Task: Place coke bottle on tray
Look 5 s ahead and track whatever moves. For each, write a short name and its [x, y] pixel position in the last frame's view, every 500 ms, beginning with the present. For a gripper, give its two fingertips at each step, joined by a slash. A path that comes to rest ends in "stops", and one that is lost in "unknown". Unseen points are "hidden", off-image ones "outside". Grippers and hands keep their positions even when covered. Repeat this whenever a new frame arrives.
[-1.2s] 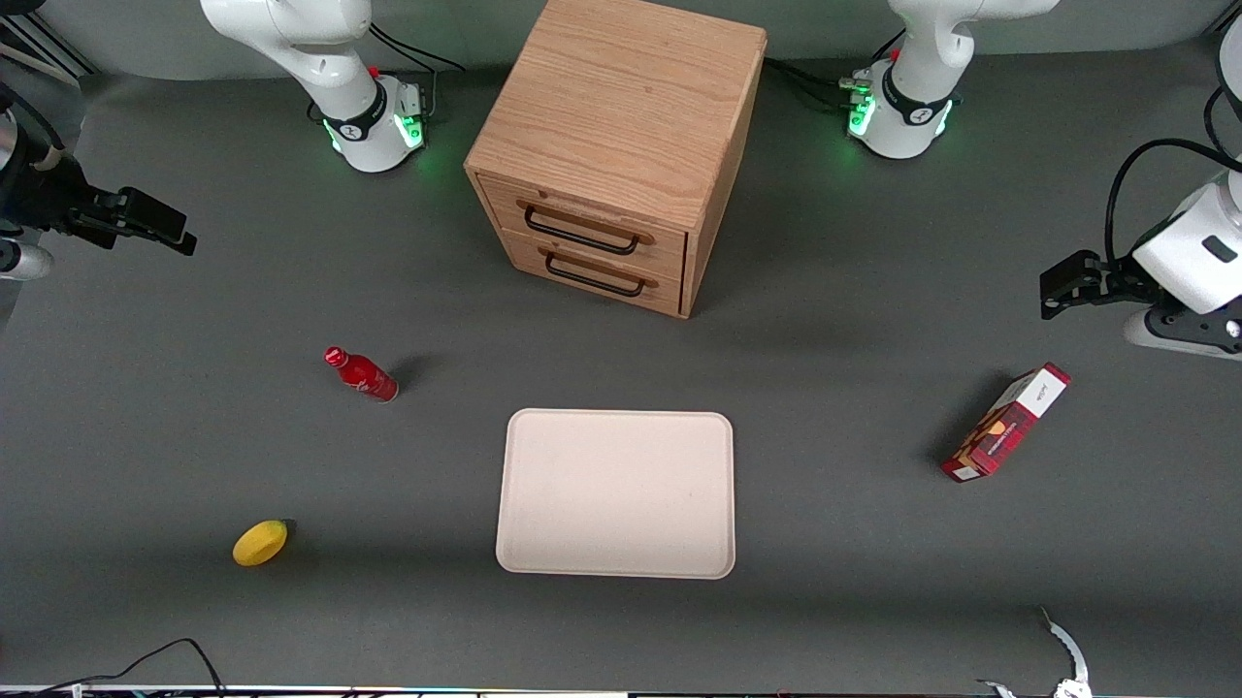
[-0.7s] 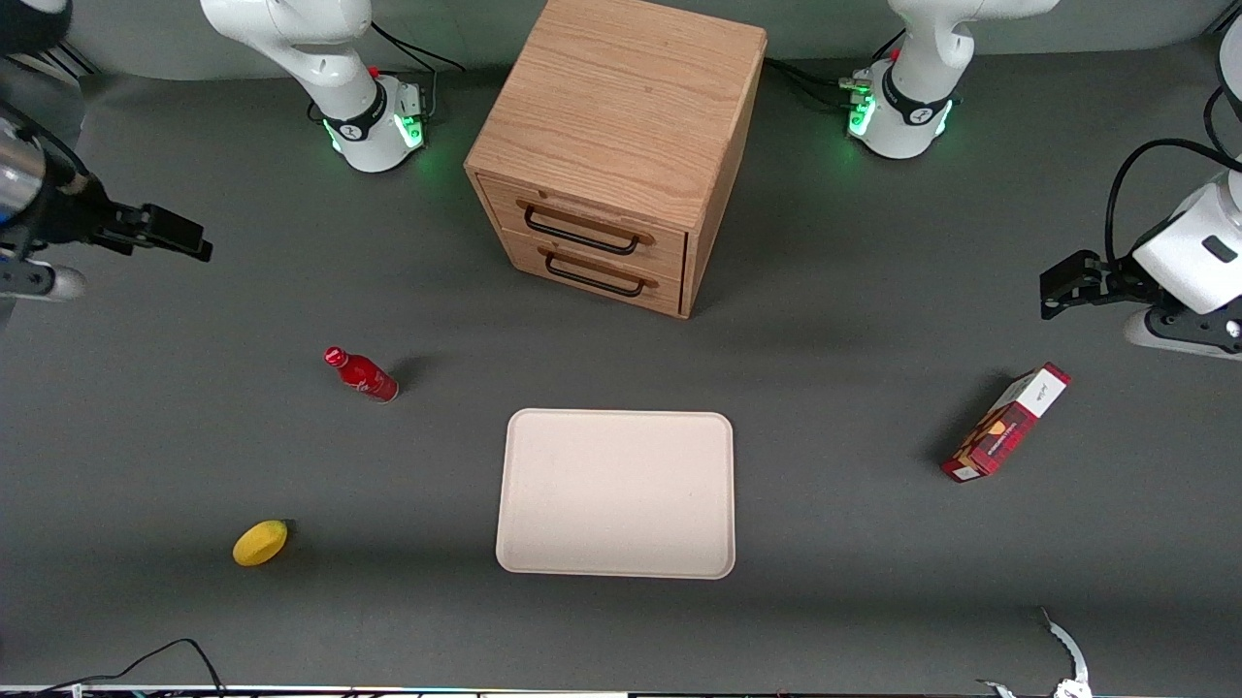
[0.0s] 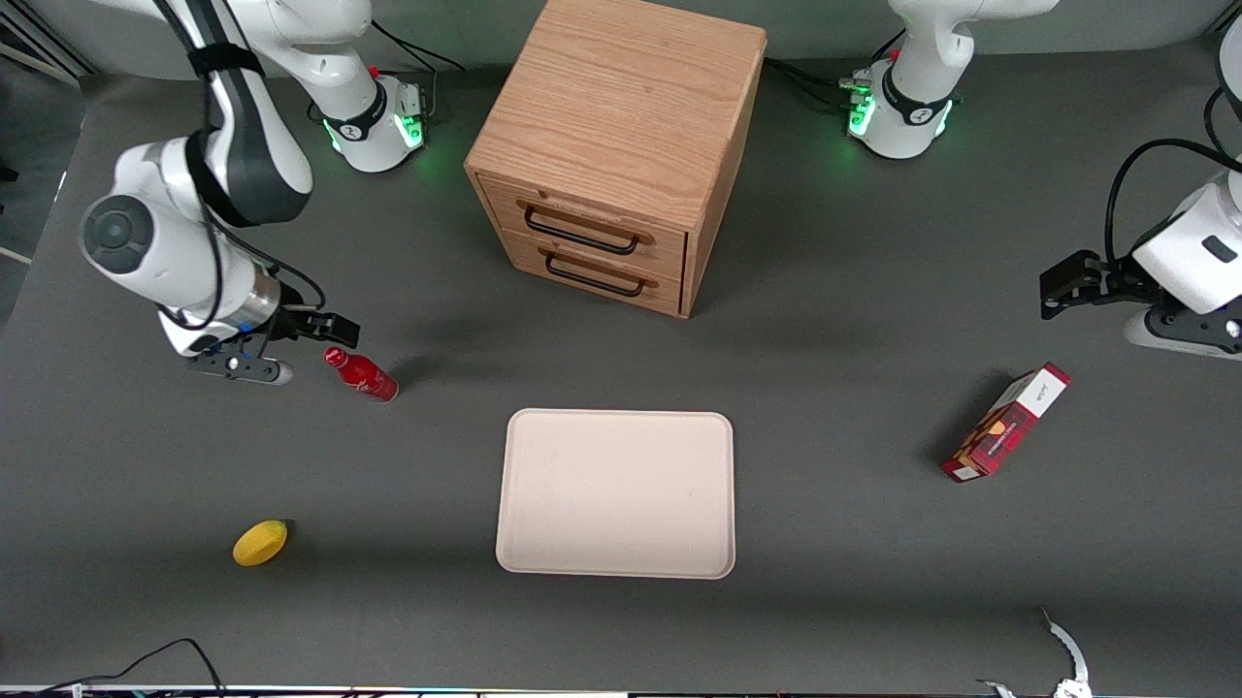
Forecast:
red coke bottle: [363, 374] [363, 374] [363, 374] [361, 373] [316, 341] [389, 379] [486, 478] [515, 519] [512, 531] stops
gripper: [297, 334]/[352, 342] [309, 350]/[362, 357] [324, 359]/[354, 363] [327, 360]/[345, 362] [255, 309]/[276, 311] [343, 365]/[364, 371] [462, 476]/[479, 487] [489, 499]/[505, 510] [470, 484]/[514, 513] [361, 357]/[430, 375] [153, 243]/[226, 251]

